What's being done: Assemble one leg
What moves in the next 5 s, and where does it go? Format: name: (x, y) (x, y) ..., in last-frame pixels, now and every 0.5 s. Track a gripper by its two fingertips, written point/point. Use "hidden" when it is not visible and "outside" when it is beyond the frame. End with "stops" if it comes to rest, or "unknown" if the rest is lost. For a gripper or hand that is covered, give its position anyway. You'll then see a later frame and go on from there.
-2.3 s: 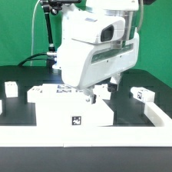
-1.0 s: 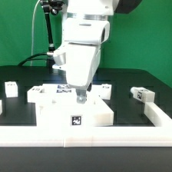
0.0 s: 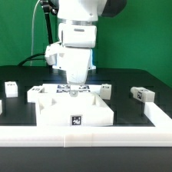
white square tabletop: (72, 109) (72, 109) (72, 109) (71, 108) (69, 107) (77, 108) (92, 111) (108, 115) (120, 117) stops
gripper: (73, 95)/(72, 85) (72, 96)/(70, 87) (62, 100)/(60, 91) (61, 100)/(61, 94) (61, 98)/(61, 97) (64, 98)/(64, 97) (90, 103)/(90, 102) (107, 107)/(107, 106) (108, 108)/(108, 107) (109, 112)/(106, 103) (113, 105)/(110, 96)

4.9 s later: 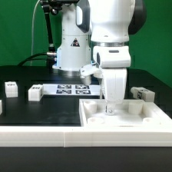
gripper: (110, 111)/(107, 102) (122, 83)/(120, 76) (118, 85)/(122, 78) (128, 84)/(144, 81) (142, 86)/(163, 84) (143, 87)/(163, 85) (139, 92)/(159, 90) (136, 91)/(156, 90) (134, 94)/(153, 93) (134, 97)/(153, 96) (140, 97)/(148, 96)

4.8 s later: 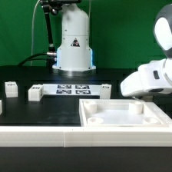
white table leg: (142, 95) (142, 95) (140, 79) (135, 65) (135, 63) (140, 65) (142, 69) (154, 78) (152, 81) (153, 94) (155, 99)
gripper: (138, 97)/(150, 96) (140, 97)/(148, 96) (133, 70)/(142, 69) (133, 71)/(143, 70) (129, 54)/(139, 53) (135, 61)/(146, 61) (137, 63)/(148, 63) (148, 72)/(160, 71) (146, 74)/(158, 74) (147, 87)/(160, 86) (149, 90)/(162, 89)

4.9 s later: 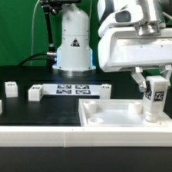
white table leg: (155, 98) (154, 101) (154, 103) (153, 105) stops
gripper: (148, 90)/(161, 89) (147, 95)/(160, 94) (147, 99)/(160, 97) (140, 99)/(167, 97) (140, 96)/(168, 94) (141, 90)/(169, 87) (139, 95)/(167, 90) (140, 95)/(168, 90) (148, 93)/(161, 91) (147, 93)/(162, 93) (147, 92)/(162, 94)

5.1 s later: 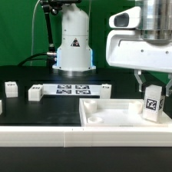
gripper: (147, 92)/(162, 94) (141, 91)/(169, 96) (141, 92)/outside (146, 96)/outside (146, 99)/(170, 95) (153, 98)/(164, 96) (149, 98)/(164, 97) (145, 98)/(161, 99) (145, 97)/(158, 100) (138, 96)/(167, 102) (140, 98)/outside

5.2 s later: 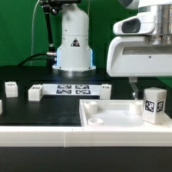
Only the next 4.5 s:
white square tabletop: (120, 118) (120, 118) (120, 118) (114, 117) (115, 118) (118, 118) (120, 118) stops
white table leg: (154, 108) (154, 108) (153, 108) (148, 108) (149, 108) (151, 109) (152, 109) (153, 109) stops
gripper: (142, 99)/outside (145, 100)/outside (140, 101)/(162, 98) (146, 100)/(157, 99) (143, 100)/(158, 99) (144, 100)/(160, 101) (144, 99)/(158, 102) (142, 99)/(159, 102) (136, 99)/(170, 102) (139, 101)/outside

